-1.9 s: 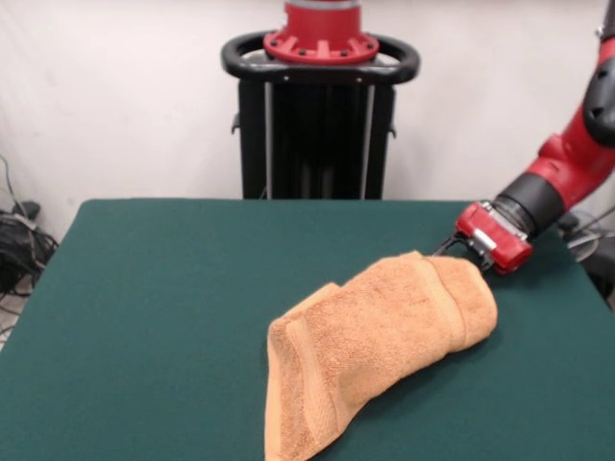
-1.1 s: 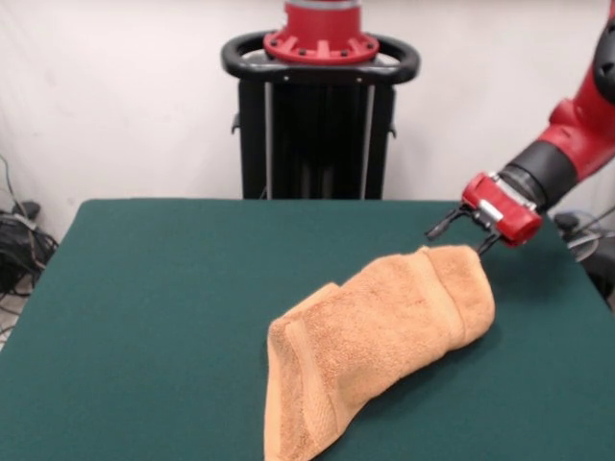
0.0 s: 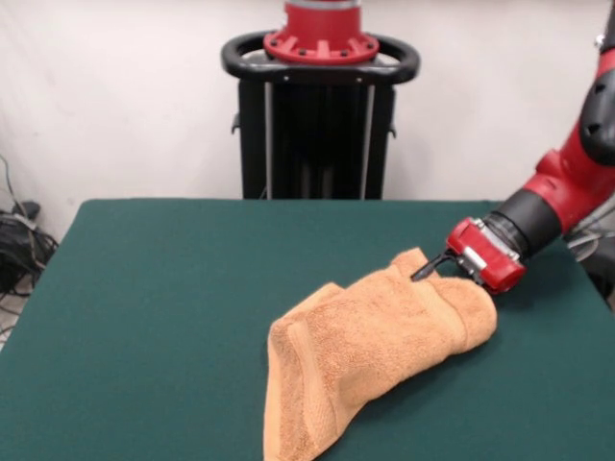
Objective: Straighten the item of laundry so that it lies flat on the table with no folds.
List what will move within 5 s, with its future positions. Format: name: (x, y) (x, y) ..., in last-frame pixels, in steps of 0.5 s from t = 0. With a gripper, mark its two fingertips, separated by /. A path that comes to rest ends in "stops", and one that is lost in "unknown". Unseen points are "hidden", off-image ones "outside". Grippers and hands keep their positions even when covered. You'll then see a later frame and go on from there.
gripper: (437, 305)/(418, 283) (436, 306)/(417, 284) (435, 306)/(417, 284) (445, 297)/(427, 275) (458, 263)/(444, 241) (471, 259)/(457, 237) (475, 274)/(460, 256) (474, 273)/(459, 258) (473, 275)/(458, 261) (467, 282)/(454, 267) (463, 288)/(451, 272)

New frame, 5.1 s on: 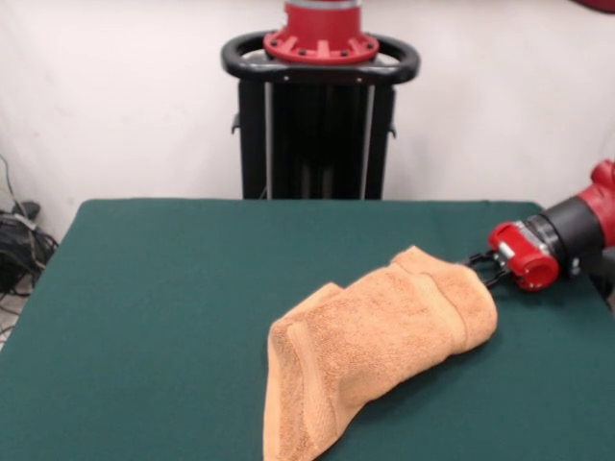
orange towel: (370, 343) (370, 343) (370, 343) (371, 345) (377, 356) stops
gripper: (462, 288)/(451, 272) (460, 291)/(451, 274) (459, 293)/(451, 275) (474, 322)/(461, 302) (523, 377)/(497, 356) (566, 403)/(532, 382) (567, 403)/(533, 382) (567, 403)/(533, 382) (558, 399)/(526, 377) (533, 390)/(507, 367) (533, 393)/(509, 367)

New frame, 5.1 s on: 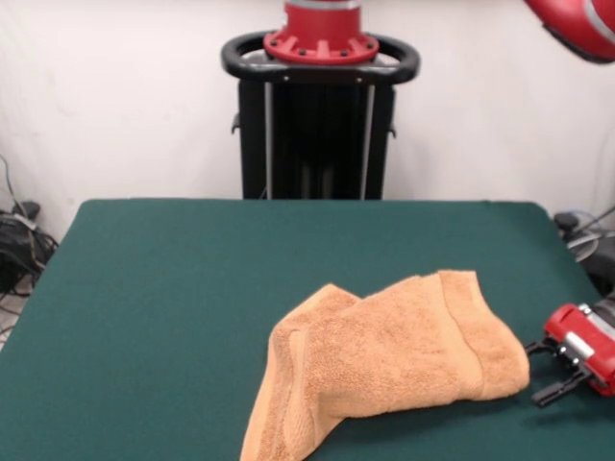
orange towel: (379, 360) (379, 362) (379, 362) (379, 364) (381, 368) (383, 371) (384, 372) (384, 372) (382, 372) (373, 367) (369, 360)
gripper: (535, 397)/(510, 370) (537, 401)/(512, 374) (537, 401)/(512, 374) (541, 405)/(515, 378) (555, 424)/(524, 396) (566, 439)/(532, 411) (542, 426)/(542, 426) (539, 426)/(539, 426) (531, 423)/(531, 423) (504, 385)/(504, 385) (475, 329)/(475, 329)

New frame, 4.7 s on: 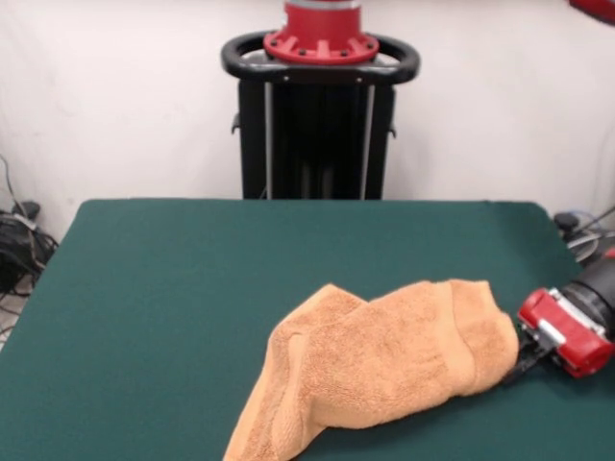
gripper: (501, 379)/(501, 379) (473, 326)/(473, 326) (451, 239)/(451, 239) (465, 173)/(465, 173) (473, 149)/(473, 149) (493, 154)/(475, 132) (501, 155)/(482, 133) (517, 188)/(496, 167) (512, 221)/(490, 201) (491, 256)/(472, 235) (473, 285)/(458, 260)

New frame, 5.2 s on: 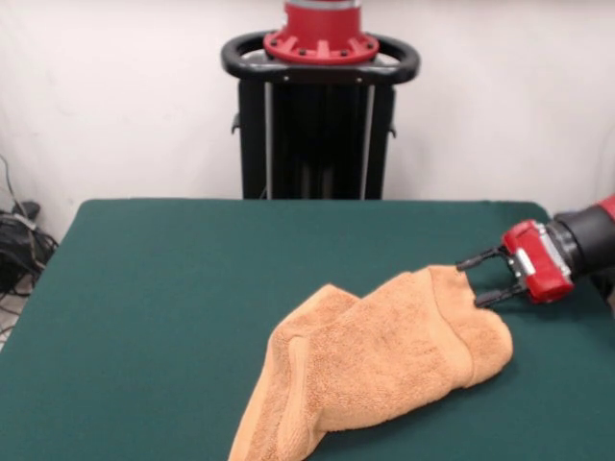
orange towel: (367, 359) (367, 359) (367, 359) (367, 359) (367, 359) (367, 359) (367, 359) (364, 358) (357, 356) (355, 352) (346, 350)
gripper: (473, 296)/(461, 270) (498, 297)/(486, 269) (533, 295)/(518, 268) (550, 323)/(531, 297) (551, 325)/(532, 299) (550, 331)/(529, 305) (538, 354)/(513, 329) (496, 339)/(473, 313) (462, 319)/(441, 291) (454, 312)/(434, 283) (420, 281)/(403, 252)

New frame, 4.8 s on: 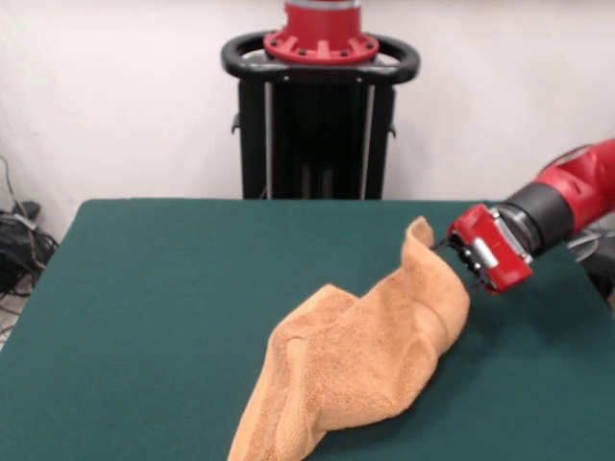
orange towel: (349, 352) (342, 348) (340, 340) (341, 332) (341, 328) (351, 281) (370, 302) (379, 331) stops
gripper: (434, 295)/(415, 266) (407, 255)/(391, 226) (387, 199)/(372, 171) (377, 182)/(363, 154) (378, 177)/(364, 149) (376, 132)/(359, 103) (375, 21)/outside outside (511, 52)/(490, 28) (518, 116)/(494, 91) (502, 182)/(481, 156)

